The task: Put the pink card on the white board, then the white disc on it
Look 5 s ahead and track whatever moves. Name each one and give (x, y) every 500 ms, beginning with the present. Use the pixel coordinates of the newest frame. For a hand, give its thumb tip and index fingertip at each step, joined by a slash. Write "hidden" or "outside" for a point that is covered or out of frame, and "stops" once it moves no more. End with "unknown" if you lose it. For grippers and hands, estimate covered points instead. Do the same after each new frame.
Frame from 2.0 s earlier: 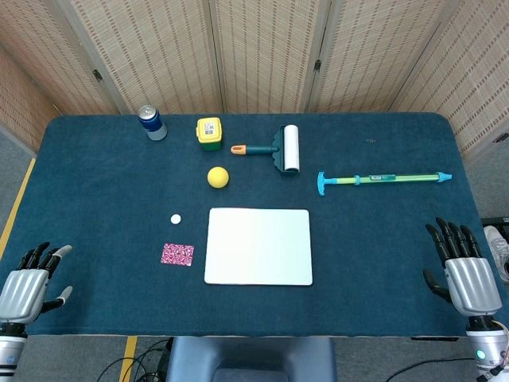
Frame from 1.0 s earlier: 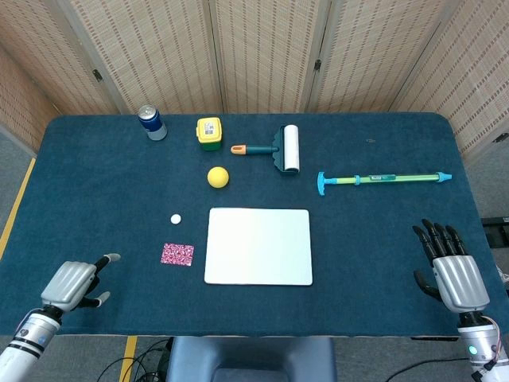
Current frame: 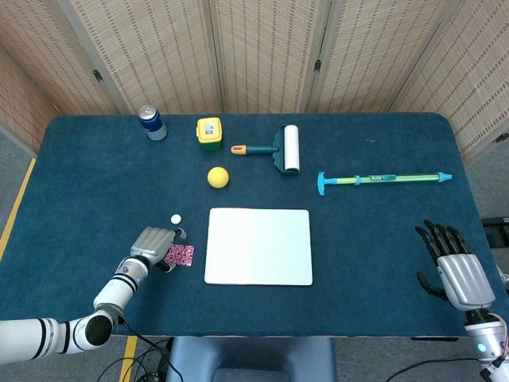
pink patterned card: (177, 255) (177, 255) (177, 255) (177, 255) (177, 255) (177, 255) (177, 254) (177, 254) (177, 252) (204, 252) (248, 259)
left robot hand: (173, 266)/(185, 236) (170, 264)/(181, 233) (177, 273)/(187, 243) (178, 267)/(188, 239) (177, 267)/(185, 240) (177, 267)/(185, 242) (178, 265)/(185, 243) (178, 263)/(183, 244) (178, 262)/(184, 242) (204, 261)/(208, 244) (247, 266)/(253, 253)
right robot hand: (418, 272)/(416, 227) (420, 271)/(418, 227) (418, 276)/(416, 231) (424, 274)/(422, 228) (424, 274)/(422, 228) (424, 274)/(422, 228) (424, 274)/(423, 228) (424, 274)/(423, 229) (422, 275)/(421, 229) (420, 279)/(417, 233) (426, 283)/(425, 236)

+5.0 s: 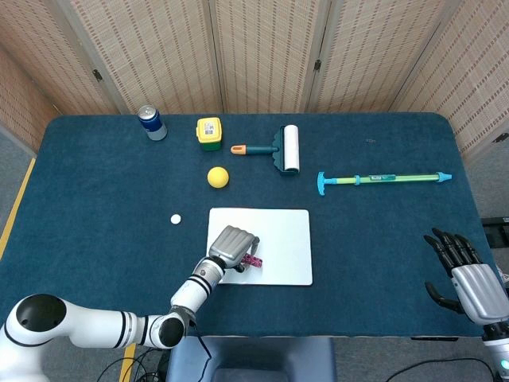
pink patterned card: (248, 259) (265, 252) (270, 247) stops
small white disc: (176, 219) (176, 219) (176, 219) (176, 219) hidden (176, 219) (176, 219) (176, 219) (178, 220) (199, 227) (242, 242)
left robot hand: (247, 266)/(253, 253) (263, 259)/(270, 245) (266, 259)/(284, 228) (227, 239)/(234, 220) (194, 228)/(199, 213) (181, 227)/(185, 211) (176, 227)/(179, 212) (175, 227)/(177, 212) (177, 227)/(179, 214) (198, 234)/(200, 220) (240, 249)/(244, 236)

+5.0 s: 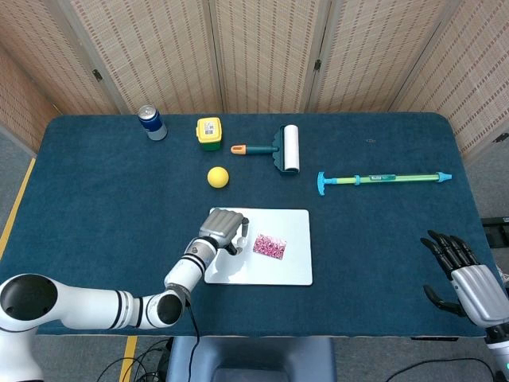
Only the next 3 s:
small white disc: (242, 242) (264, 249) (273, 247) stops
left robot hand: (240, 249)/(244, 236) (262, 255)/(267, 242) (269, 254)/(276, 240) (269, 254)/(281, 233) (269, 251)/(281, 225) (168, 262)/(181, 215) (66, 295)/(57, 245)

